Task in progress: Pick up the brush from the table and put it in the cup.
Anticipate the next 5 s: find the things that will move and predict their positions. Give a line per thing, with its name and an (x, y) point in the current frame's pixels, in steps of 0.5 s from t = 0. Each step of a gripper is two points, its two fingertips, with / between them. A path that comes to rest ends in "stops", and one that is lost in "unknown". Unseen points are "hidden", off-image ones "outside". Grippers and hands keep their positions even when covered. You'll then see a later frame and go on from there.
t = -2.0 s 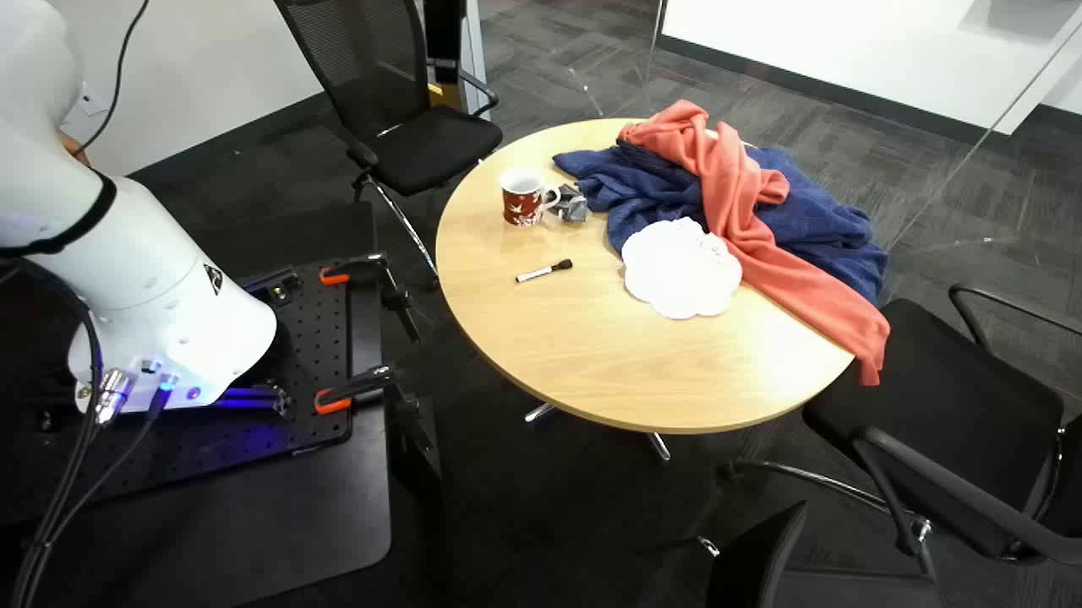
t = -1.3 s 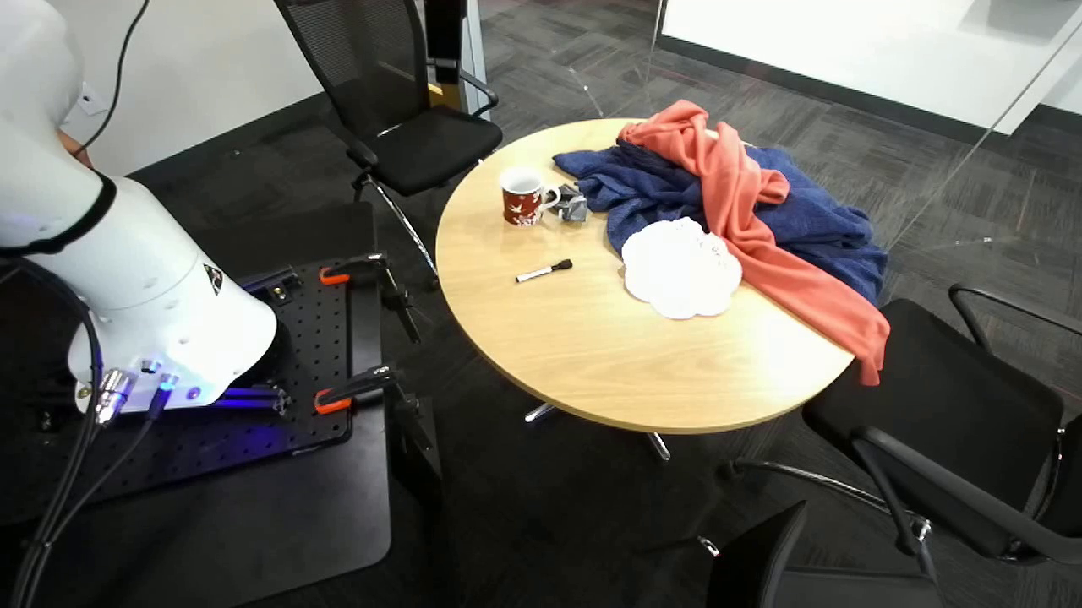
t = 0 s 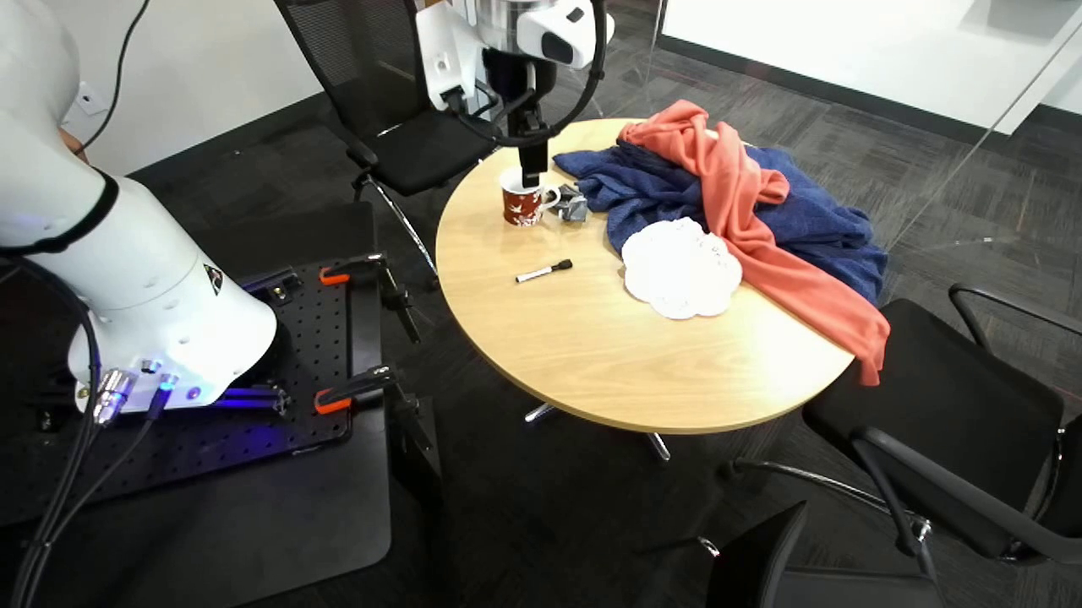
gripper: (533, 184)/(518, 140) (533, 186)/(519, 142) (548, 215)/(531, 175) (541, 237)/(525, 201) (555, 248)/(537, 217) (565, 272)/(549, 241) (565, 279)/(548, 249) (559, 278)/(541, 249) (559, 277)/(540, 249) (565, 281)/(547, 253) (565, 282)/(551, 262)

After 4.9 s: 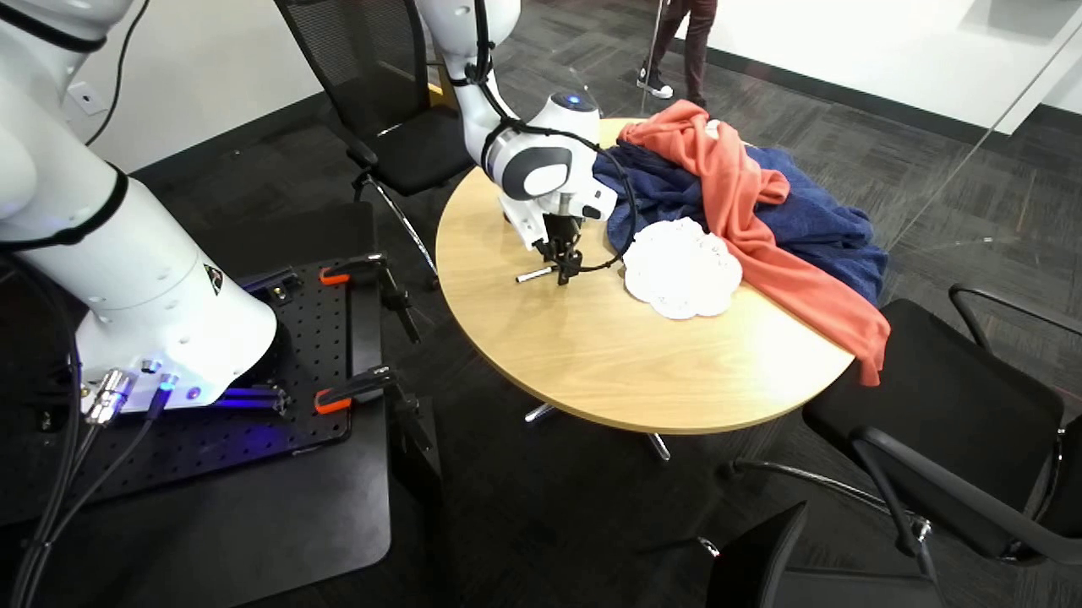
white marker with black cap: (544, 270) (544, 270) (549, 253) (556, 217) (558, 188) (548, 172) (551, 169) (556, 163) (556, 152) (548, 146) (536, 148)
gripper: (565, 283)/(550, 261) (563, 272)/(559, 266) (566, 257)/(562, 252) (575, 215)/(569, 210) (577, 184)/(571, 180) (567, 164)/(560, 160) (570, 163)/(562, 160) (576, 152)/(568, 149) (573, 136)/(564, 135) (564, 127)/(555, 126) (550, 125)/(541, 124)

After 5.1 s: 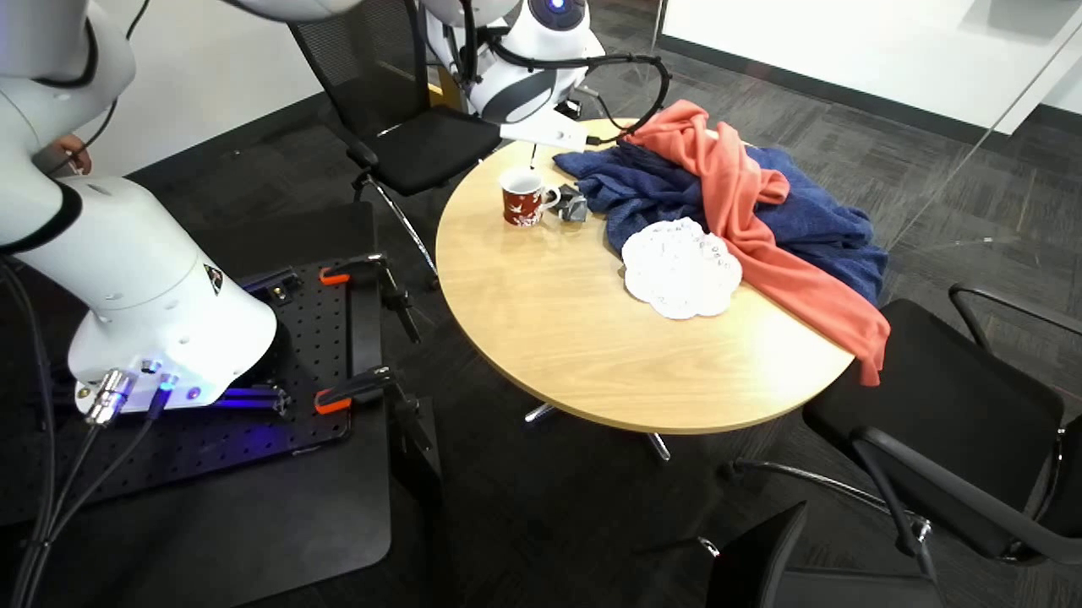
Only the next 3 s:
white marker with black cap: (534, 149) (526, 160) (524, 171) (522, 181) (522, 189) stops
gripper: (549, 125)/(540, 124) (540, 128)/(531, 127) (535, 135)/(527, 134) (533, 140)/(525, 139) (540, 149)/(519, 146) (552, 130)/(510, 128) (565, 94)/(521, 90)

